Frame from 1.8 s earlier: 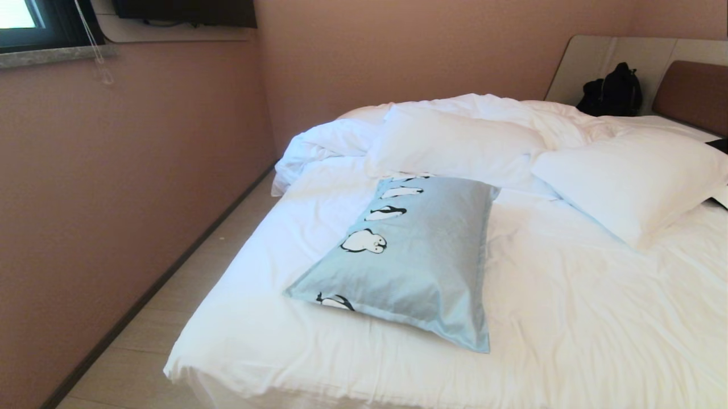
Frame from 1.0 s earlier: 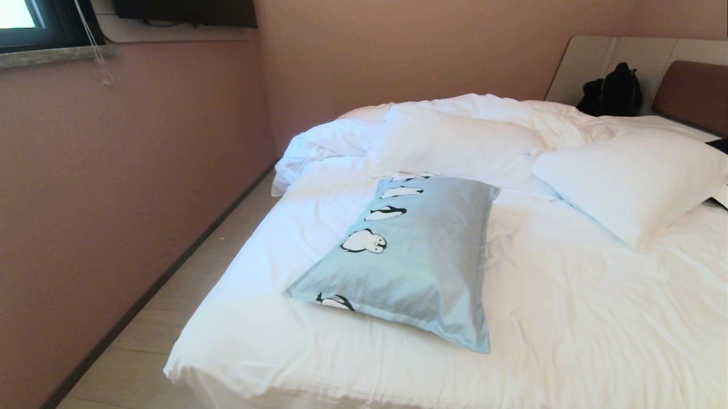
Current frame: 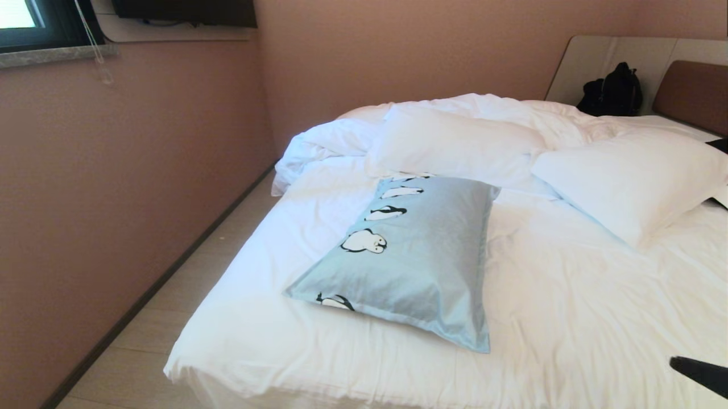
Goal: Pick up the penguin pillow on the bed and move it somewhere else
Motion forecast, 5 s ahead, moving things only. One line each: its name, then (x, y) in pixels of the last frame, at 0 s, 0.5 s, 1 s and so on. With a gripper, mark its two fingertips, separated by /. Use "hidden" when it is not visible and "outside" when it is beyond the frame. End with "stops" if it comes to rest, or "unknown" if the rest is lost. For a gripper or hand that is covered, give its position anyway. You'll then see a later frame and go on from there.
blue penguin pillow: (409, 250) (409, 250) (409, 250) (409, 250) (409, 251) (409, 251) (408, 253) (406, 249) (409, 250) (413, 249) (420, 236)
robot's right gripper: (665, 350)/(665, 350) (551, 251)/(551, 251) (489, 216)/(494, 217) (450, 231)/(476, 235) (442, 238)/(476, 245) (441, 248)/(477, 256) (419, 271)/(455, 278) (409, 283)/(444, 289) (418, 282)/(438, 285) (437, 251)/(439, 251) (456, 221)/(457, 221)

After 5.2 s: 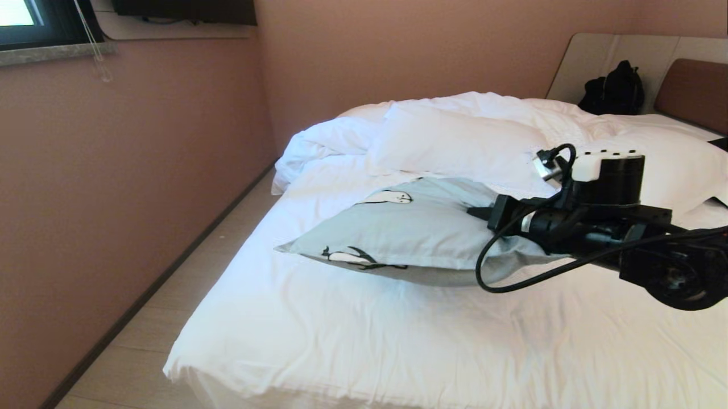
blue penguin pillow: (423, 229) (447, 224) (487, 237) (515, 232) (516, 233) (516, 233) (516, 234) (514, 237) (515, 239) (513, 228) (530, 231)
robot's right gripper: (469, 206)/(471, 206) (501, 177)/(502, 178) (530, 173)/(531, 173) (552, 166)/(553, 166) (554, 165)/(555, 165) (554, 165)/(555, 166) (553, 166)/(554, 167) (553, 167)/(554, 167) (553, 166)/(554, 166) (555, 165)/(556, 165) (568, 159)/(569, 160)

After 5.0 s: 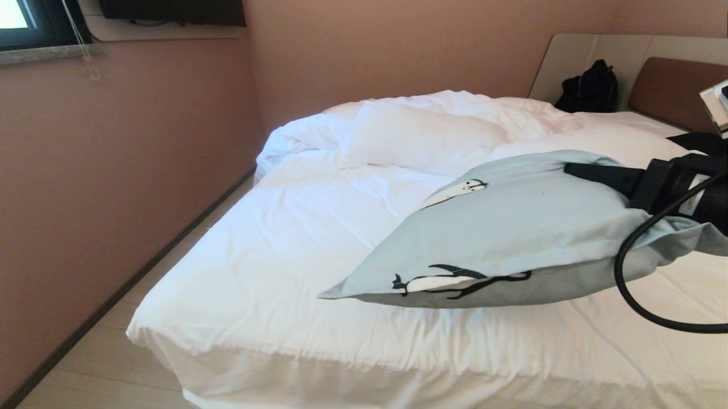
blue penguin pillow: (530, 231) (545, 221) (559, 212) (561, 209) (562, 206) (578, 191) (594, 176) (611, 163) (626, 155) (645, 149) (667, 150)
robot's right gripper: (568, 159)/(569, 160) (584, 153)/(585, 153) (603, 144)/(604, 144) (612, 139)/(613, 139) (613, 139)/(614, 139) (612, 140)/(613, 140) (618, 137)/(619, 138) (689, 91)/(690, 92) (697, 87)/(698, 88) (695, 86)/(696, 87) (721, 87)/(721, 88)

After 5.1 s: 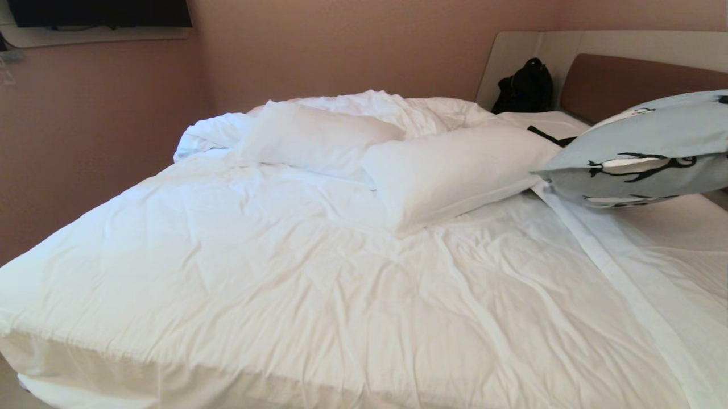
blue penguin pillow: (673, 151) (677, 163) (677, 165) (724, 158) (719, 150) (713, 163) (699, 188) (695, 223) (694, 238) stops
robot's right gripper: (725, 91)/(726, 91) outside outside outside outside outside outside outside outside outside outside

